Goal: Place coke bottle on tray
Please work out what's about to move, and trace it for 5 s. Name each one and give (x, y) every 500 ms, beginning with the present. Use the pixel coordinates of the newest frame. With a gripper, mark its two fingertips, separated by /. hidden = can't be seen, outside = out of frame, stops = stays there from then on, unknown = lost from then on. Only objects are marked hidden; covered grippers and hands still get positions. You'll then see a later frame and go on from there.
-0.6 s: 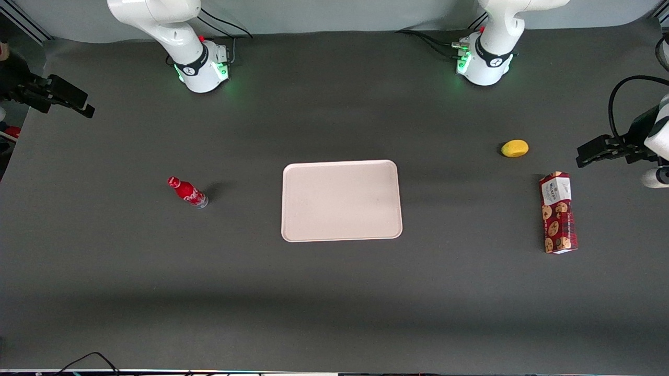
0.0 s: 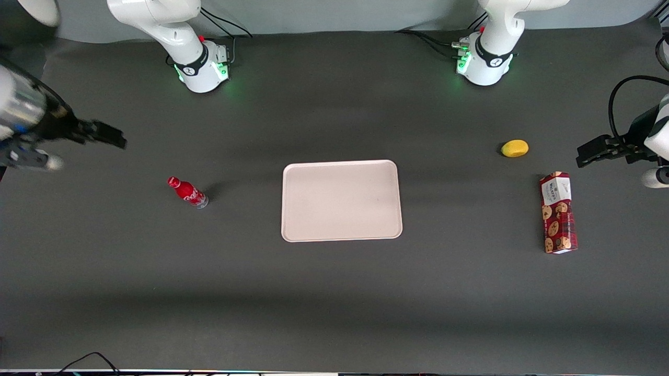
red coke bottle: (188, 192) (188, 192) (188, 192) (188, 192) (187, 191) (182, 174) (202, 151) (262, 163) (279, 183) (296, 204) (297, 205)
gripper: (86, 139)/(122, 143) (152, 184)/(180, 188) (163, 180)/(189, 183) (169, 182)/(184, 184) (175, 183)/(185, 184) (151, 164)/(163, 165) (177, 117)/(190, 119) (262, 167)/(273, 171) (288, 194)/(297, 198) (274, 192)/(298, 202) (187, 148)/(226, 158)

